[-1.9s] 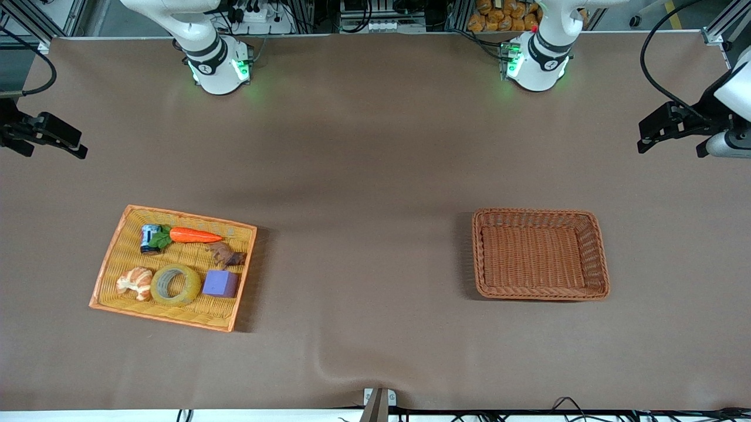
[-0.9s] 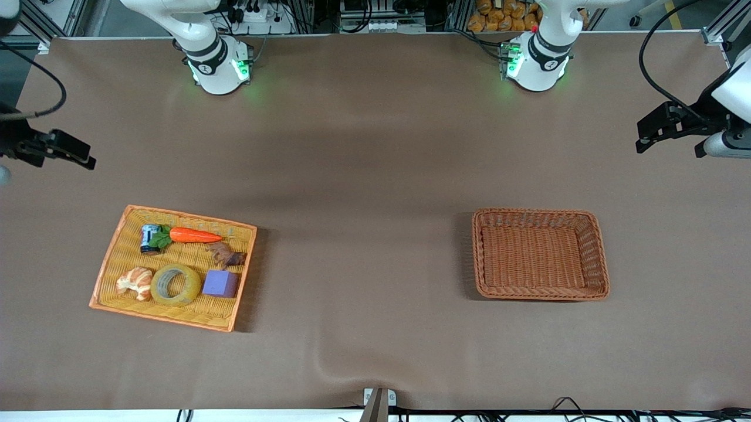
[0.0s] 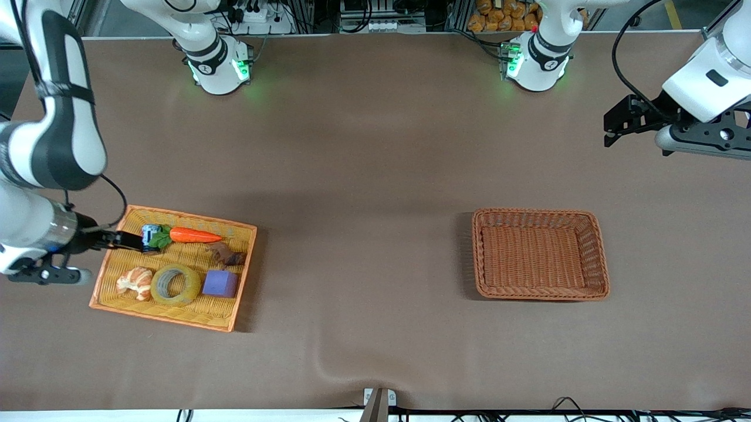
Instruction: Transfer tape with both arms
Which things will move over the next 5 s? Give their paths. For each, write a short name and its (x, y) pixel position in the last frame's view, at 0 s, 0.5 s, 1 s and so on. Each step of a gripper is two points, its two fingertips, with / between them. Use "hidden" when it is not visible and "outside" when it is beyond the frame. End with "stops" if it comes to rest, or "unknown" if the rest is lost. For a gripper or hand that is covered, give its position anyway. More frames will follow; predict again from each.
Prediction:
yellow tape roll: (176, 285) (176, 285) (176, 285) (176, 285) (174, 287) (168, 292) (199, 286) (252, 271) (304, 252) (340, 238) (357, 233)
robot's right gripper: (102, 247)/(141, 248) (130, 271)/(165, 264) (164, 275)/(193, 264) (174, 279)/(197, 268) (178, 281)/(196, 272) (183, 282)/(190, 278) (174, 279)/(182, 275) (265, 256)/(272, 251) (312, 243)/(319, 238) (353, 223)/(359, 218) (367, 220)/(372, 215)

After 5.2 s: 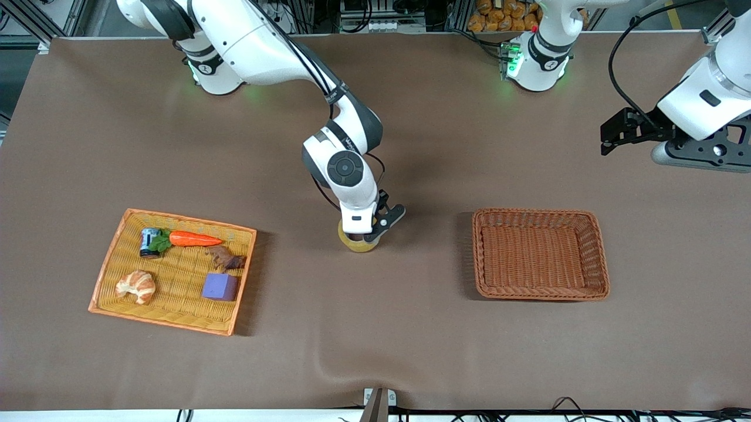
robot's left gripper: (604, 152)/(656, 158) (604, 152)/(656, 158) (598, 151)/(650, 158) (546, 148)/(596, 157) (471, 155)/(517, 163) (408, 176)/(448, 180) (378, 199)/(413, 200) (368, 214)/(401, 212) (361, 226)/(392, 222) (362, 228)/(386, 224) (370, 228)/(377, 227)
robot's right gripper: (368, 221)/(373, 216) (361, 232)/(381, 215) (293, 245)/(326, 225) (194, 238)/(235, 216) (119, 232)/(165, 211) (88, 237)/(137, 217) (64, 238)/(112, 219) (39, 229)/(83, 212) (69, 215)/(100, 197) (77, 206)/(101, 190) (76, 205)/(101, 189)

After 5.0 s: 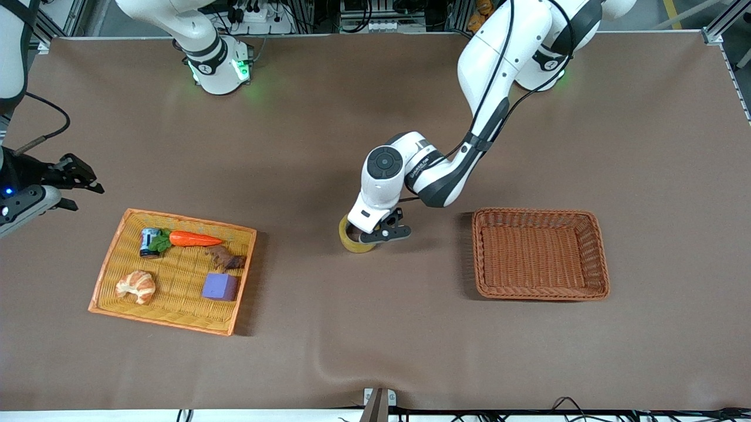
yellow tape roll: (359, 232) (379, 243) (447, 247) (487, 255) (521, 262) (525, 254) stops
robot's left gripper: (370, 228)/(377, 227) (392, 236)/(399, 235) (465, 245)/(474, 243) (508, 251)/(517, 251) (543, 265)/(551, 266) (541, 255)/(548, 256) (542, 256)/(557, 258) (562, 237)/(606, 241) (574, 197)/(624, 202) (588, 172)/(642, 179) (623, 160)/(677, 161)
robot's right gripper: (76, 205)/(101, 189) (74, 201)/(99, 184) (83, 198)/(107, 180) (96, 199)/(120, 181) (105, 199)/(128, 181) (108, 199)/(131, 181) (100, 202)/(134, 175) (85, 198)/(124, 168) (102, 190)/(140, 162) (94, 179)/(136, 153) (78, 166)/(124, 142)

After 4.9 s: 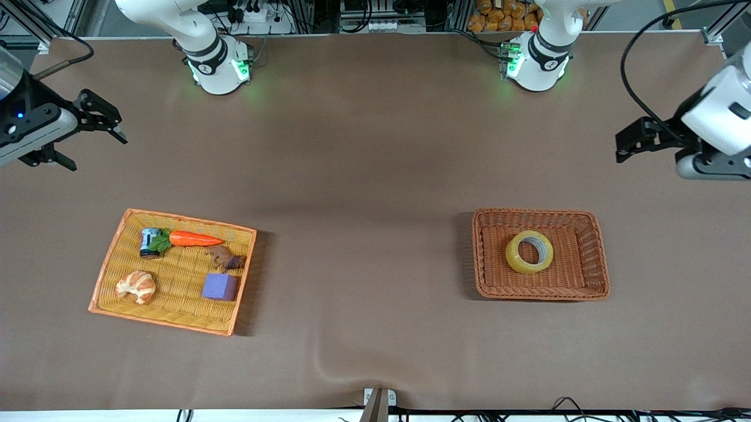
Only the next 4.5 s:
robot's left gripper: (618, 158)/(672, 161) (614, 178)/(664, 178) (605, 172)/(654, 172) (612, 175)/(661, 174) stops
robot's right gripper: (77, 166)/(123, 141) (82, 170)/(128, 145) (81, 169)/(128, 147) (81, 167)/(128, 147) (70, 161)/(118, 148) (67, 156)/(114, 151) stops

